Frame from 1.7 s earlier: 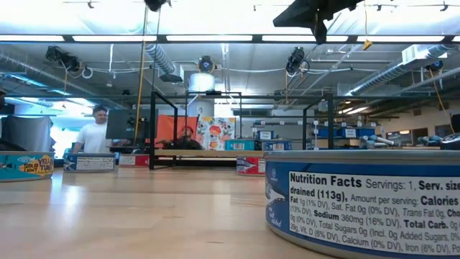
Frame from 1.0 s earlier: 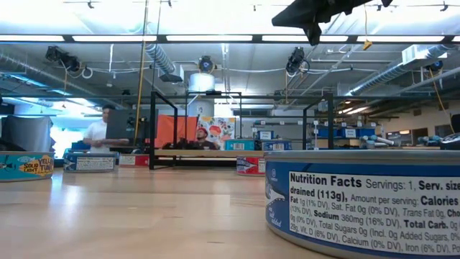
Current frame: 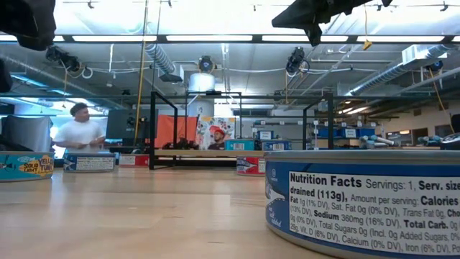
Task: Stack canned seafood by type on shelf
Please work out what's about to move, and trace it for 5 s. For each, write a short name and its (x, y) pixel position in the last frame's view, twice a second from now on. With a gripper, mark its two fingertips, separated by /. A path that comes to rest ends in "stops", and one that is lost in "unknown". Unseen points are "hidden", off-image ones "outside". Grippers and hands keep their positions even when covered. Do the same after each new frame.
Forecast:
red albacore tuna can: hidden hidden hidden hidden (124, 171) (218, 166) (241, 171) (242, 172) (239, 161) (234, 148) (230, 135)
robot's left gripper: outside outside outside outside (108, 151)/(108, 151) (210, 137)/(210, 137) (219, 128)/(219, 128) (242, 154)/(242, 154) (246, 162)/(246, 162) stops
robot's right gripper: (271, 25)/(272, 25) (271, 25)/(271, 25) (271, 25)/(271, 25) (271, 24)/(271, 25) (270, 21)/(270, 21) (270, 5)/(270, 6) (276, 28)/(276, 30) (293, 146)/(293, 146) (279, 179)/(279, 179) (260, 127)/(261, 127) (242, 100)/(242, 100)

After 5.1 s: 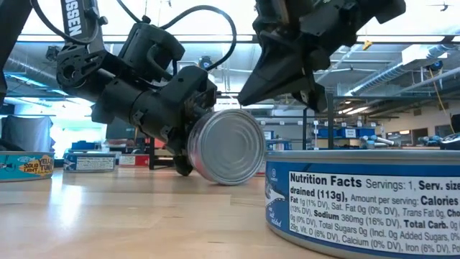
red albacore tuna can: (226, 147) (223, 147) (220, 147) (220, 147) (219, 147) (219, 147) (219, 147) (219, 144) (219, 131) (212, 104) (206, 97)
robot's left gripper: (245, 162)/(245, 162) (245, 154)/(245, 154) (226, 117)/(226, 117) (193, 69)/(194, 68) (235, 54)/(246, 29) (220, 103)/(250, 75) (210, 128)/(234, 116) (211, 130)/(226, 122) (214, 123)/(224, 116) (208, 81)/(216, 80) (207, 83)/(211, 88)
robot's right gripper: (242, 103)/(242, 103) (242, 107)/(243, 107) (247, 101)/(248, 102) (310, 71)/(310, 72) (356, 59)/(355, 60) (375, 39)/(374, 40) stops

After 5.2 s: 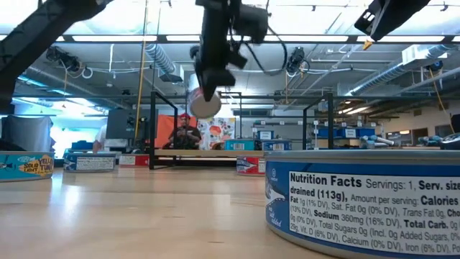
red albacore tuna can: (204, 103) (202, 122) (203, 133) (203, 137) (203, 143) stops
robot's left gripper: (204, 94)/(207, 100) (202, 120)/(204, 126) (204, 123)/(206, 129) (202, 130)/(204, 136) (200, 134)/(203, 142) (202, 131)/(205, 135) (209, 136)/(209, 136) (198, 142)/(198, 142) (200, 148)/(200, 148) (194, 148)/(194, 148) (187, 146)/(187, 146)
robot's right gripper: (376, 38)/(376, 38) (372, 38)/(372, 39) (372, 38)/(372, 39) (372, 38)/(372, 39) (372, 38)/(372, 39) (372, 38)/(372, 39) (372, 38)/(372, 39) (372, 39)/(371, 39) (370, 40)/(369, 40) (366, 43)/(365, 43) (366, 43)/(365, 43)

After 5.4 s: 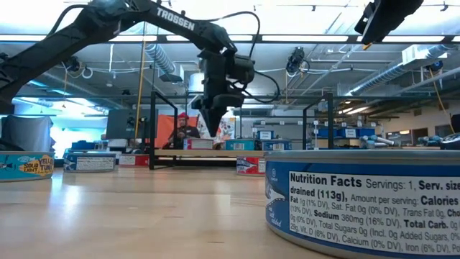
robot's left gripper: (212, 136)/(212, 136) (211, 138)/(211, 138) (206, 138)/(206, 138) (200, 137)/(200, 137) (202, 130)/(202, 130) (244, 86)/(244, 86) (297, 33)/(297, 33) outside outside outside outside
robot's right gripper: (366, 43)/(365, 43) (364, 43)/(364, 44) (364, 43)/(364, 44) (364, 43)/(364, 44) (364, 38)/(364, 39) (362, 2)/(362, 2) outside outside outside (311, 15)/(312, 16) (338, 96)/(342, 99)

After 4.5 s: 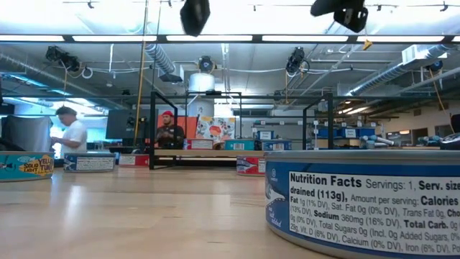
blue tuna can: hidden hidden hidden hidden hidden hidden hidden hidden (355, 157) (285, 150) (279, 168)
robot's left gripper: outside outside (239, 2)/(239, 2) outside (238, 10)/(238, 10) (236, 19)/(236, 19) (236, 20)/(236, 20) (236, 19)/(236, 19) (236, 18)/(236, 18) (230, 5)/(230, 4) (229, 6)/(229, 6)
robot's right gripper: (311, 15)/(312, 16) (338, 96)/(342, 99) (360, 142)/(368, 144) outside outside outside outside outside (364, 140)/(364, 140) (298, 104)/(298, 105) (287, 75)/(288, 81)

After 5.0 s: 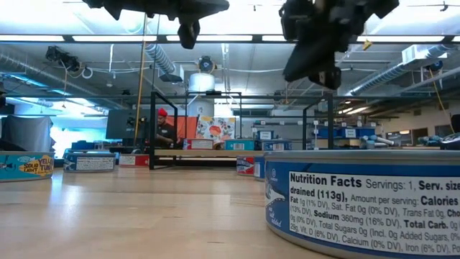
blue tuna can: (279, 168) (279, 168) (279, 168) (279, 168) (277, 168) (275, 168) hidden hidden (291, 119) (305, 142) (282, 132)
robot's left gripper: (229, 6)/(229, 6) (226, 12)/(226, 12) (222, 18)/(222, 18) (220, 17)/(220, 17) (218, 20)/(218, 20) (218, 21)/(218, 21) (219, 19)/(219, 19) stops
robot's right gripper: (287, 75)/(288, 81) (297, 118)/(293, 121) (282, 154)/(280, 153) (295, 155)/(293, 154) (299, 160)/(297, 159) (300, 173)/(298, 172) (299, 133)/(298, 133) (284, 86)/(284, 86) (285, 86)/(285, 86) (295, 115)/(295, 115) (282, 97)/(282, 97)

